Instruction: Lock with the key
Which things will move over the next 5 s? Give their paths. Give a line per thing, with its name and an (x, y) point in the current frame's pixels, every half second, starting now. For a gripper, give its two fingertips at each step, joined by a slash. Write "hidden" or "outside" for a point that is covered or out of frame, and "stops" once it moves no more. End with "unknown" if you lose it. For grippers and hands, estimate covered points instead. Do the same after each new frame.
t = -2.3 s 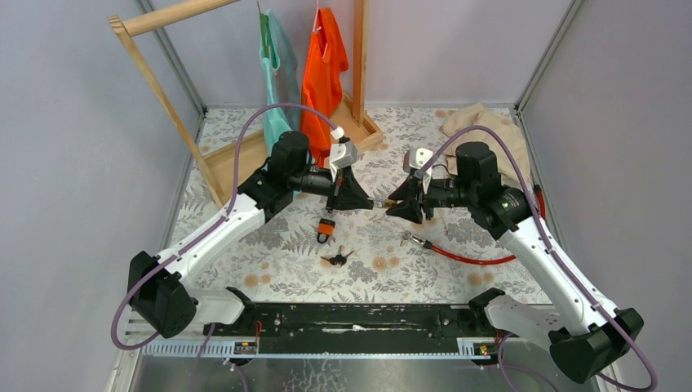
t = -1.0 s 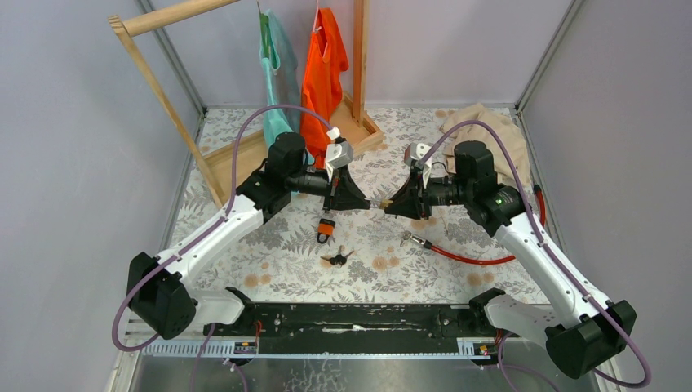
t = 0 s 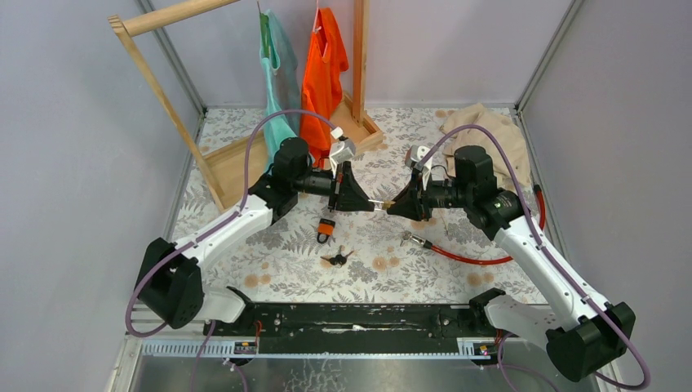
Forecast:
robot's right gripper: (386, 209)/(387, 205) (386, 208)/(387, 204) (385, 210)/(386, 205) (385, 213)/(385, 208) (384, 215)/(384, 210) (384, 215)/(384, 211) (385, 218)/(385, 214) (387, 217)/(387, 213) (391, 218)/(397, 193) (387, 213)/(389, 199) (385, 212)/(386, 202)

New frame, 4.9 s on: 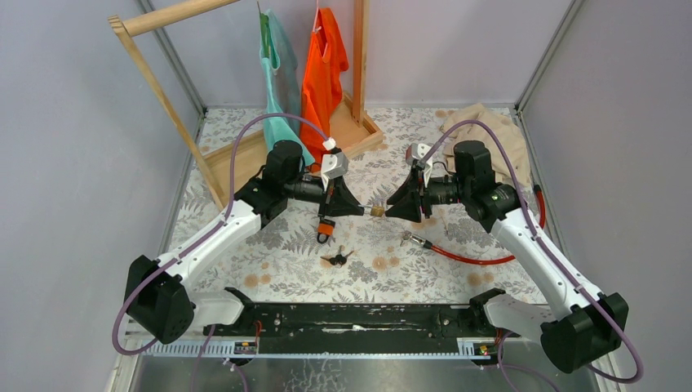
brass padlock: (373, 211) (373, 210) (373, 208) (362, 194) (346, 166) (344, 166) (354, 192) (367, 227) (378, 233) (374, 232) (372, 231)
small silver keys: (388, 213) (387, 213) (389, 213) (398, 213) (379, 227) (376, 245) (379, 251) stops
robot's left gripper: (366, 212)/(366, 212) (366, 211)/(366, 211) (365, 209)/(365, 209) (355, 193)/(355, 193) (336, 162)/(336, 162) (335, 169)/(335, 169) (342, 191)/(342, 191) (364, 233)/(364, 233) (373, 231)/(374, 231) (364, 221)/(372, 230) (365, 206)/(376, 225)
robot's right gripper: (386, 212)/(387, 201) (383, 210)/(384, 209) (387, 209)/(387, 209) (398, 207)/(398, 207) (376, 221)/(376, 221) (372, 244)/(373, 243) (378, 229)/(389, 213) (422, 207)/(445, 191) (433, 210)/(458, 195) (435, 212)/(461, 197) (450, 210)/(480, 196)

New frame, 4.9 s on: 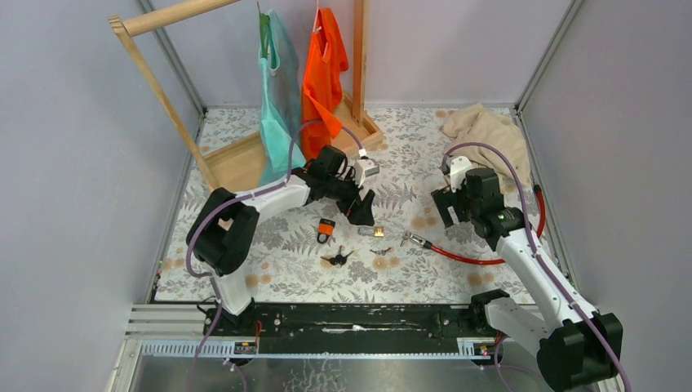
red cable lock: (487, 243) (487, 243) (487, 243) (487, 243) (487, 243) (487, 243) (486, 243) (483, 244) (470, 249) (461, 242) (457, 233)
robot's left gripper: (363, 206)/(375, 223) (377, 208)/(385, 234) (378, 200)/(385, 230) (389, 213)/(391, 240) (394, 220)/(394, 246) (409, 234)/(405, 258) (417, 235)/(413, 254) (412, 240)/(411, 247) (407, 243)/(404, 250) (381, 241)/(379, 247) (381, 222)/(381, 226)
robot's right gripper: (446, 210)/(475, 196) (479, 205)/(511, 196) (518, 207)/(547, 205) (524, 221)/(547, 221) (527, 229)/(542, 230) (527, 229)/(541, 230) (526, 229)/(540, 230) (531, 228)/(535, 228) (521, 237)/(522, 237) (479, 215)/(497, 210) (420, 212)/(425, 192)

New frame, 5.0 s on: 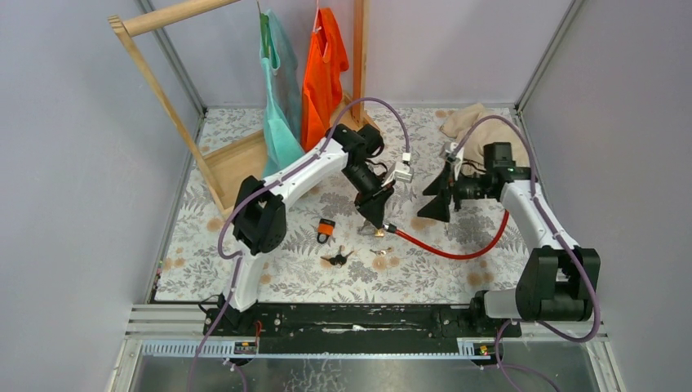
red cable lock: (457, 233) (457, 231) (458, 225) (451, 217) (448, 209) (446, 205) (444, 206) (443, 207) stops
robot's left gripper: (381, 222)/(381, 226) (387, 218)/(387, 221) (392, 212)/(393, 214) (386, 180)/(388, 188) (377, 165)/(381, 177) (379, 170)/(383, 180) (388, 161)/(390, 168) (390, 158)/(392, 164) (389, 160)/(390, 169) (388, 161)/(389, 163) (386, 166)/(389, 166)
robot's right gripper: (418, 213)/(423, 193) (404, 237)/(404, 218) (405, 228)/(405, 227) (402, 215)/(402, 214) (396, 191)/(397, 191) (394, 178)/(394, 178) (393, 178)/(393, 177) (391, 183)/(391, 182) stops

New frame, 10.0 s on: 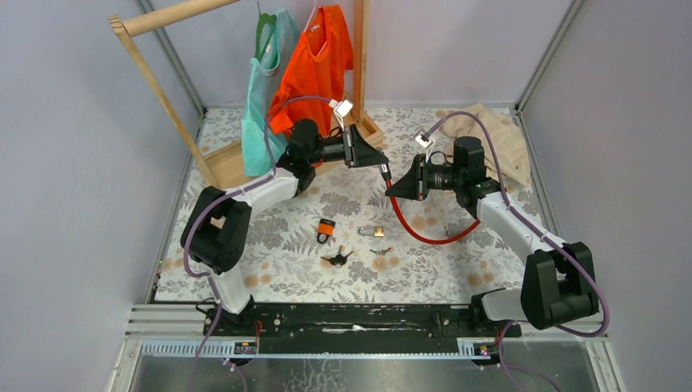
robot's left gripper: (386, 157)/(388, 156) (383, 160)/(386, 159) (387, 162)/(390, 162) (389, 164)/(390, 164) (391, 167)/(392, 167) (390, 168)/(391, 168) (380, 163)/(381, 164) (386, 169)/(388, 170) (390, 170)/(392, 171) stops
robot's right gripper: (386, 191)/(386, 191) (385, 186)/(385, 186) (384, 185)/(385, 185) (384, 185)/(384, 185) (384, 185)/(385, 185) (385, 189)/(389, 184) (430, 181)/(452, 175) (480, 193)/(504, 196) (482, 204)/(500, 207) (485, 206)/(497, 208) (489, 204)/(494, 205)

